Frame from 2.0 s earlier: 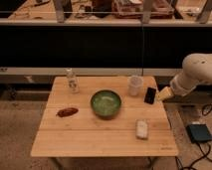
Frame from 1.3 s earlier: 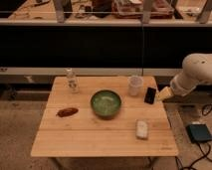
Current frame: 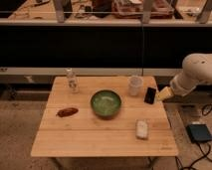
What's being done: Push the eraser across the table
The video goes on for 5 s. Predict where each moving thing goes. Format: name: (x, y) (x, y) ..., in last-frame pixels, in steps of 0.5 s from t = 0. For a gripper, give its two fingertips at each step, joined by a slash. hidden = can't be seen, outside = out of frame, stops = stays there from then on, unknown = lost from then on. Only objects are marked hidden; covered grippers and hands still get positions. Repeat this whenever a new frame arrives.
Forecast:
robot's right gripper: (157, 97)/(178, 92) (158, 90)/(180, 86) (158, 77)/(178, 77) (162, 77)/(170, 77) (162, 77)/(164, 77) (161, 79)/(162, 79) (160, 79)/(161, 79) (155, 79)/(156, 79) (154, 81)/(155, 81) (152, 84)/(153, 84) (150, 82)/(151, 82)

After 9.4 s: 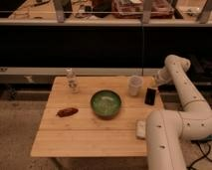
robot's right gripper: (152, 85)/(152, 85) (151, 84)/(152, 84) (151, 84)/(152, 84) (151, 86)/(152, 86) (151, 87)/(152, 87) (151, 88)/(152, 88) (146, 92)/(147, 91) (147, 111)/(148, 110) (150, 110)/(151, 109) (148, 92)/(149, 91) (149, 90)/(150, 90)

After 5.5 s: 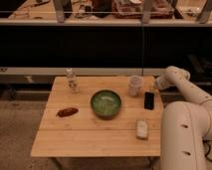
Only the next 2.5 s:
black eraser: (149, 101) (149, 104) (150, 110) (153, 121) (154, 123) (154, 123)
robot's right gripper: (149, 87)/(150, 87) (149, 91)/(150, 91) (146, 99)/(146, 99) (151, 112)/(152, 112) (156, 109)/(157, 109) (160, 104)/(161, 104)

